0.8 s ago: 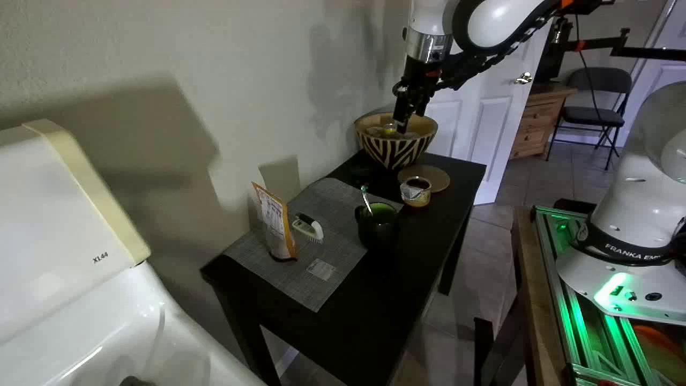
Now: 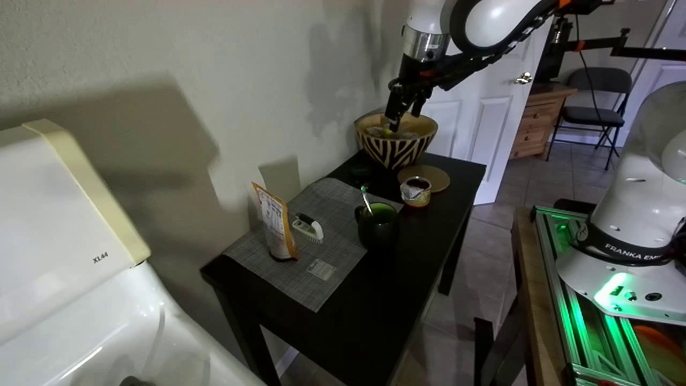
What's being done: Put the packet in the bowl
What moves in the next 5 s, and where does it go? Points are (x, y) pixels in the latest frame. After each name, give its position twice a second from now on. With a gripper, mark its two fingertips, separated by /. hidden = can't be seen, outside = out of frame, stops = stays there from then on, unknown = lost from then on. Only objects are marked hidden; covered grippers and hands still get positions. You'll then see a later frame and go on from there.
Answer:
orange and white packet: (275, 223) (275, 223) (275, 223) (275, 223) (277, 224) (281, 223) (286, 199) (330, 142) (381, 106) (407, 93) (401, 102)
gripper: (414, 116)/(394, 130) (364, 130)/(335, 138) (322, 152)/(291, 161) (298, 175)/(265, 187) (290, 191)/(266, 201) (278, 204)/(273, 206) (279, 183)/(278, 183) (327, 118)/(326, 118) (388, 78)/(387, 78) (405, 74)/(404, 74) (400, 86)/(400, 86)

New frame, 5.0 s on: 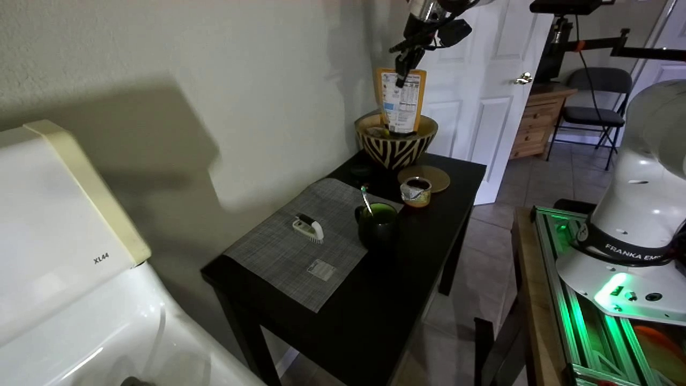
orange and white packet: (401, 102) (399, 102) (396, 106) (388, 106) (380, 106) (382, 112) (393, 122) (405, 125) (417, 117) (420, 115) (412, 124)
gripper: (400, 86)/(400, 86) (398, 87)/(397, 87) (395, 91)/(395, 92) (382, 82)/(382, 83) (374, 86)/(374, 86) (378, 99)/(378, 100) (392, 119)/(392, 120) (406, 132)/(406, 132) (420, 108)/(420, 108) stops

